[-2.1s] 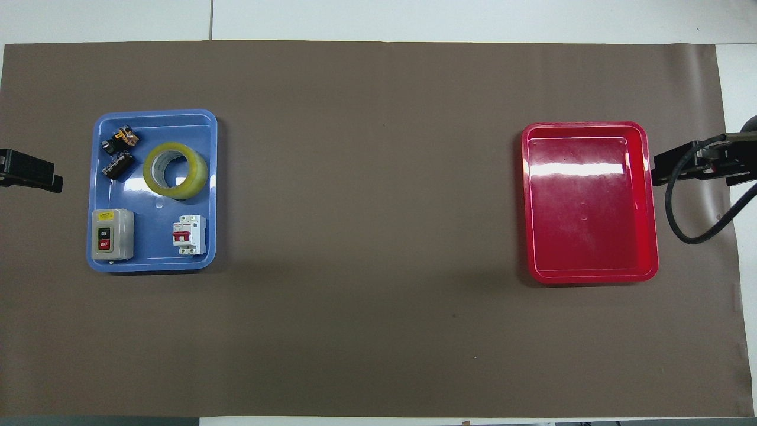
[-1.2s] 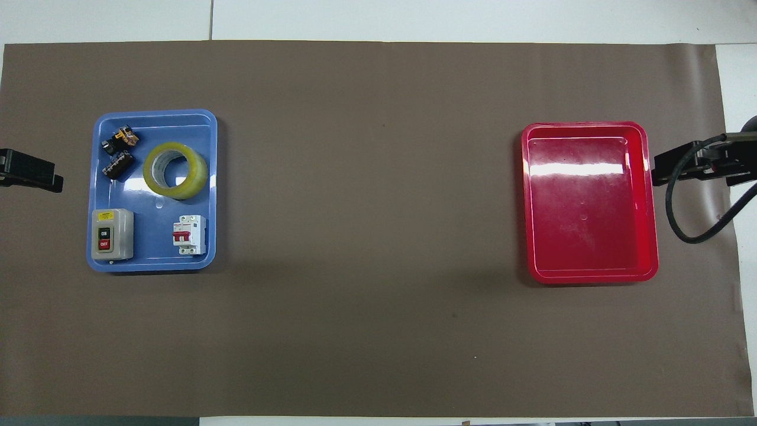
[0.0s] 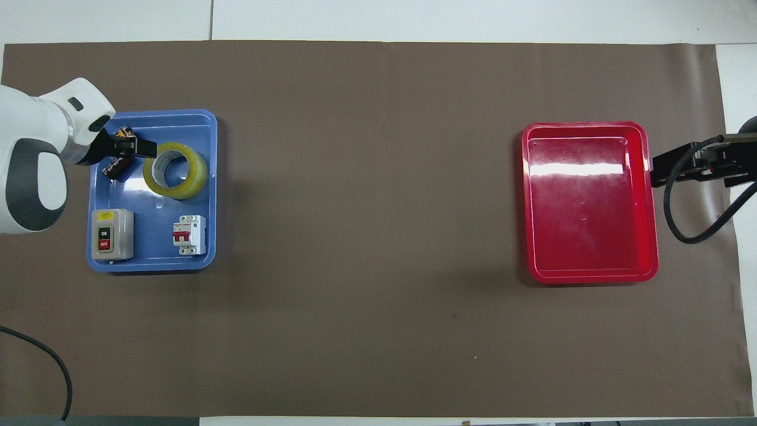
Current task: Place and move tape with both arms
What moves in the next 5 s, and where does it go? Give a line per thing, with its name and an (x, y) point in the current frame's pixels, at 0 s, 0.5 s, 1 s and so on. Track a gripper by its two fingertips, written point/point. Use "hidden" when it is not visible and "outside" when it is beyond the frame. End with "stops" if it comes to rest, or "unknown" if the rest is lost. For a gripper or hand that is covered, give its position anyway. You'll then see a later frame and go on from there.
yellow tape roll: (175, 170) (175, 170) (175, 170) (173, 169) (177, 165) (293, 176) (343, 190) (351, 200) stops
robot's left gripper: (148, 149)/(102, 147) (165, 159)/(122, 158) (163, 166)/(138, 165) (150, 165)/(141, 165) (158, 161)/(148, 161) (278, 176)/(268, 178) (324, 189)/(315, 191) (334, 199)/(324, 201) (338, 181)/(296, 191) (244, 161)/(194, 171) (151, 164)/(97, 175)
robot's right gripper: (728, 178)/(657, 178) (727, 178)/(657, 178) (727, 178)/(657, 178) (727, 178)/(657, 178) (727, 178)/(657, 178) (727, 178)/(656, 179) (727, 178)/(656, 179) (727, 178)/(656, 179) (725, 178)/(655, 179) (629, 172)/(567, 178) (452, 174)/(402, 179)

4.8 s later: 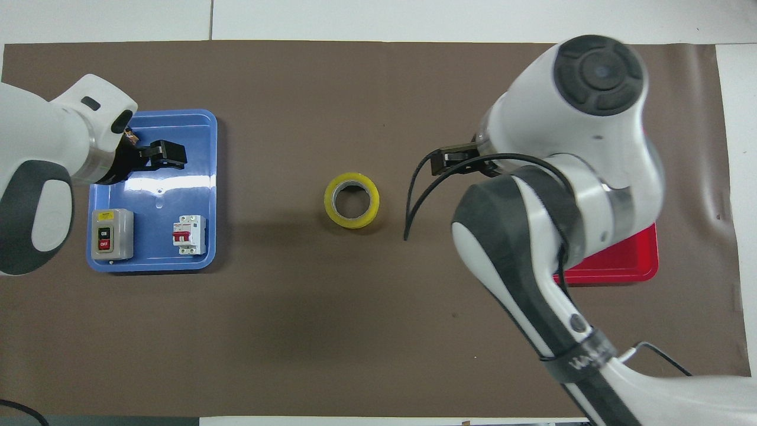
yellow tape roll: (351, 200) (351, 200) (351, 200) (351, 200) (351, 211) (364, 199) (470, 159) (559, 161) (581, 185) (581, 198) (586, 203)
robot's left gripper: (179, 158)/(127, 170) (118, 164)/(59, 174) (84, 170)/(24, 180) (84, 177)/(24, 186) (82, 182)/(22, 190) stops
robot's right gripper: (500, 165)/(447, 170) (405, 187)/(360, 192) (396, 196)/(355, 203) (396, 198)/(358, 207) (379, 204)/(367, 207) (388, 193)/(378, 195) (488, 150)/(476, 152) (597, 151)/(586, 155) (610, 179)/(600, 183) (602, 190)/(593, 194) (608, 191)/(599, 195)

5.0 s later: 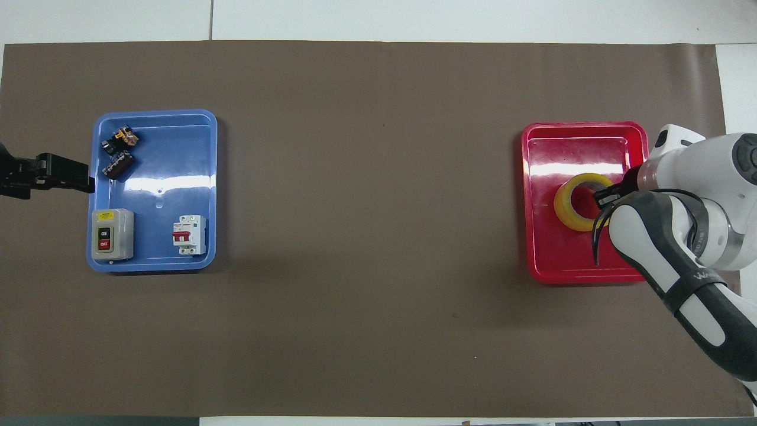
robot's right gripper: (608, 191)/(599, 195) (615, 188)/(593, 198) (638, 162)/(595, 178) (652, 159)/(598, 162) (738, 176)/(670, 167) (736, 181)/(668, 169) (740, 183)/(667, 178) (742, 173)/(669, 173) stops

